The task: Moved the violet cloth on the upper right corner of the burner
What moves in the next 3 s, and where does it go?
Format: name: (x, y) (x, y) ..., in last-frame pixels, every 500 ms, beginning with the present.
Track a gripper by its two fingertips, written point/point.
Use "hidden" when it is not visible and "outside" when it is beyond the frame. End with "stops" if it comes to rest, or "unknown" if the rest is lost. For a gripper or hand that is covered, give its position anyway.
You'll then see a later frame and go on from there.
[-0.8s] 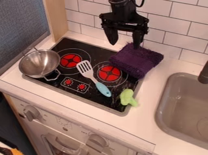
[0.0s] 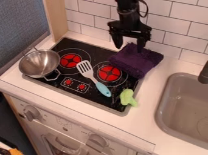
violet cloth: (136, 60) (136, 60) (135, 60) (118, 55) (93, 48) (72, 42) (72, 42)
black robot gripper: (119, 49)/(139, 52) (127, 56)/(146, 61) (125, 57)/(144, 62) (108, 53)/(127, 56) (84, 46)/(101, 48) (64, 41)/(81, 41) (64, 41)/(81, 41)

